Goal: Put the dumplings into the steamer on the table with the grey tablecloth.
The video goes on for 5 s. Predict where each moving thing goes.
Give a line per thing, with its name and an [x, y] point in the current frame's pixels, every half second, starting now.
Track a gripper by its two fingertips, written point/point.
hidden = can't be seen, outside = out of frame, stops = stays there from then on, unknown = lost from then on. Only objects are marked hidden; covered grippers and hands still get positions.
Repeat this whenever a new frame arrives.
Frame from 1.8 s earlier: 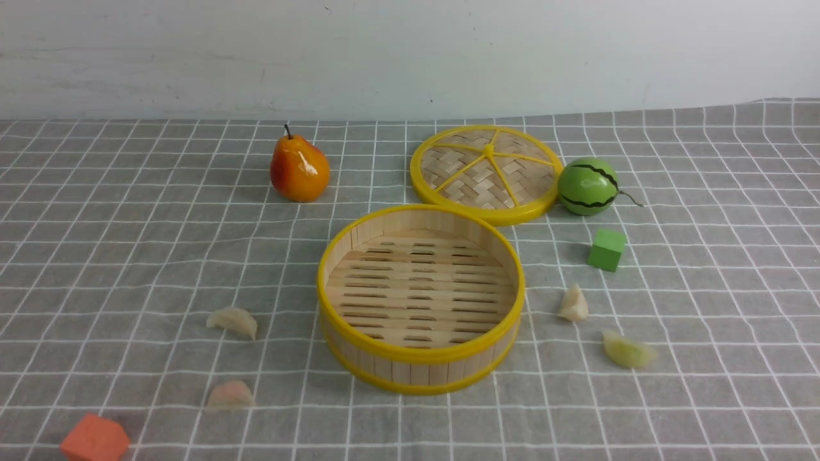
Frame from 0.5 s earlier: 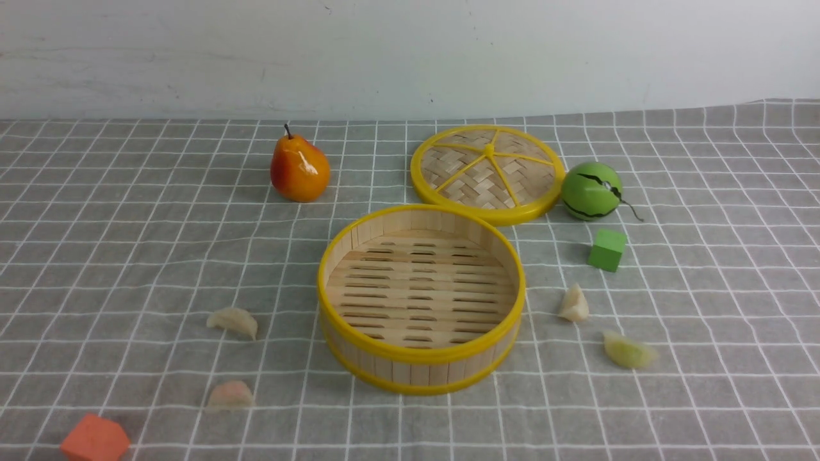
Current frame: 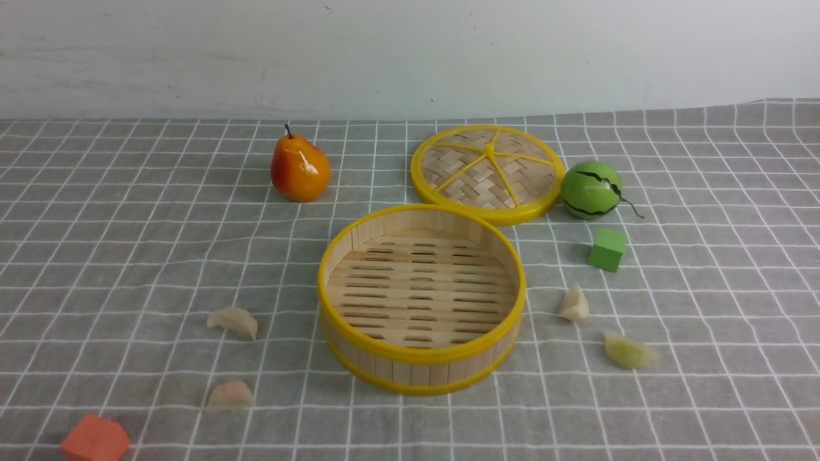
cream dumpling: [233, 321] [233, 321] [233, 321] [233, 321] [231, 310] hidden [382, 282] [373, 276] [373, 275] [373, 275] hidden
pink dumpling: [231, 396] [231, 396] [231, 396] [231, 396] [231, 396] [231, 396] [231, 396] [231, 396] [229, 385] [256, 358] [369, 292]
robot's left gripper: outside outside [153, 296]/[153, 296] [218, 306]/[261, 298] [224, 312]/[245, 309] [360, 216]/[381, 221] [363, 239]/[405, 261] [226, 346]/[272, 382] [231, 380]/[256, 403] [248, 331]/[267, 338] [371, 296]/[388, 299]
robot's right gripper: outside outside [785, 346]/[787, 346] [755, 352]/[757, 352] [748, 346]/[750, 346] [747, 346]/[749, 346] [744, 346]/[747, 346] [728, 348]/[730, 348] [714, 353]/[716, 353] [712, 352]/[715, 351] [712, 360]/[717, 359]

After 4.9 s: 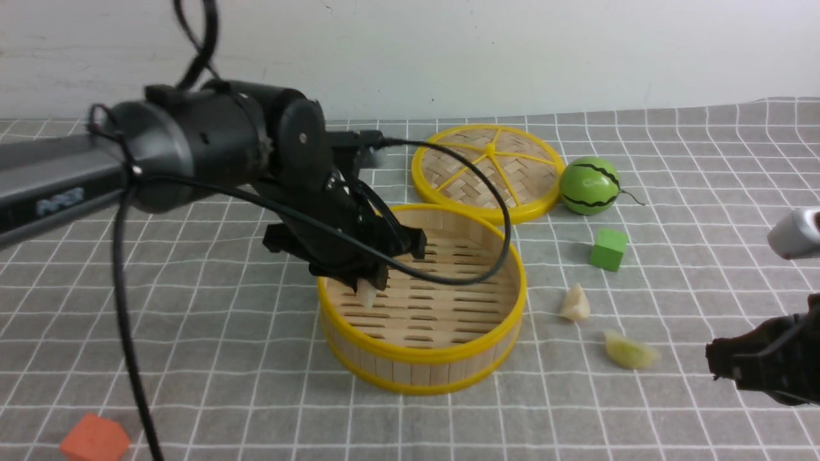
pink dumpling: [366, 289] [379, 302] [392, 315] [387, 310] [372, 302] stops
white dumpling: [574, 305] [574, 305] [574, 305] [552, 284] [489, 229] [455, 246] [428, 260] stops
green dumpling: [628, 351] [628, 351] [628, 351] [628, 351] [628, 351] [628, 351] [629, 352] [606, 342] [465, 269] [441, 288] [427, 300]
robot's left gripper: [366, 281]/[384, 282] [365, 296]/[411, 312] [262, 121]/[266, 121] outside outside outside outside stops
robot's right gripper: [712, 358]/[716, 357] [684, 328]/[718, 325] [591, 275]/[626, 275] [569, 315]/[591, 317] [490, 231]/[508, 228] [419, 273]/[453, 265] [578, 304]/[615, 277] [617, 370]/[635, 358] [444, 272]/[459, 262] [429, 281]/[465, 263] [642, 166]/[642, 166]

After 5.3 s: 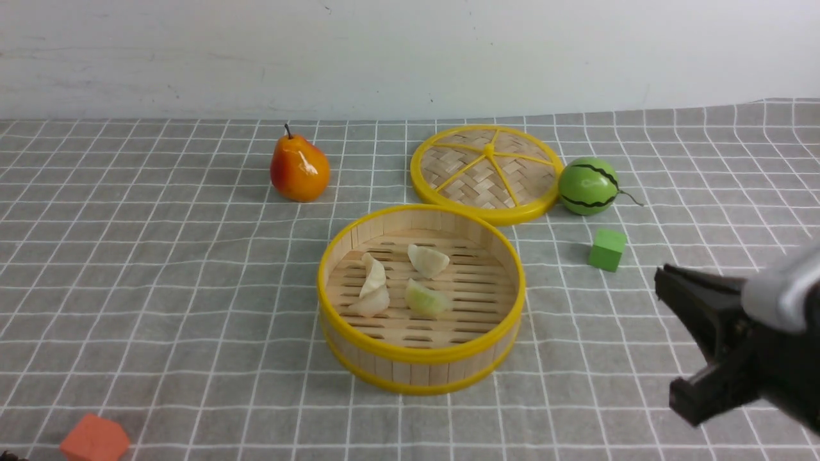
robot's right gripper: [657, 282]/[658, 281] [739, 416]/[741, 415] outside outside outside stops

